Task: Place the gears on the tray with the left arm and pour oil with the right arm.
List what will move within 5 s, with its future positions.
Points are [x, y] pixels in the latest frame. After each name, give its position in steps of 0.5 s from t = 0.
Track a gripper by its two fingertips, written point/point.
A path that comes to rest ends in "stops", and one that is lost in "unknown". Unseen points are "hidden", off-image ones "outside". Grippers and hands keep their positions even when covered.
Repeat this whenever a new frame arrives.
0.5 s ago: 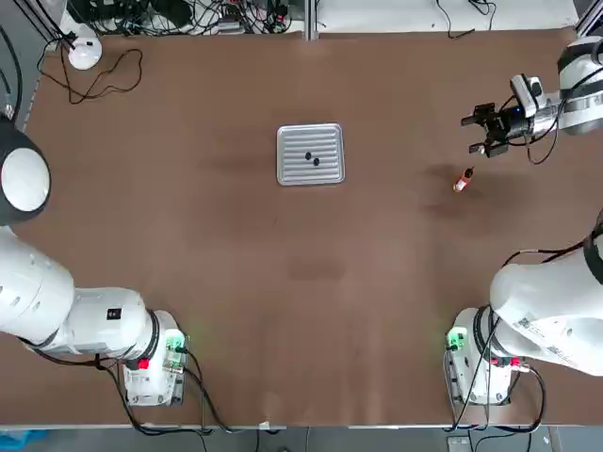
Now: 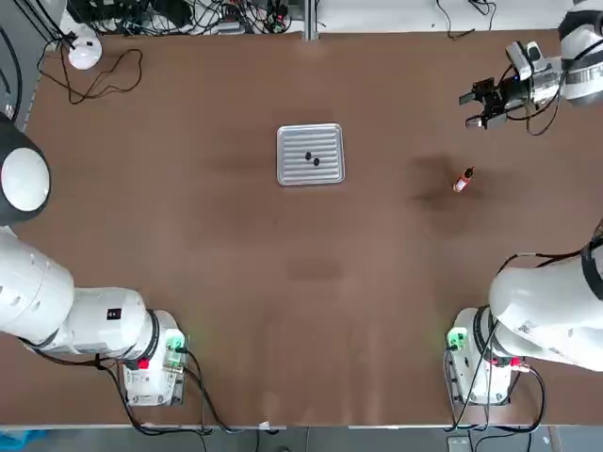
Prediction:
right gripper: [460, 101]/[466, 123] [462, 84]/[467, 98] [465, 67]/[468, 73] [463, 56]/[466, 53] [465, 43]/[479, 38] [472, 32]/[497, 26] [492, 25]/[524, 21] [509, 21]/[545, 20] [528, 11]/[567, 10] [530, 14]/[569, 13] [525, 21]/[563, 21]

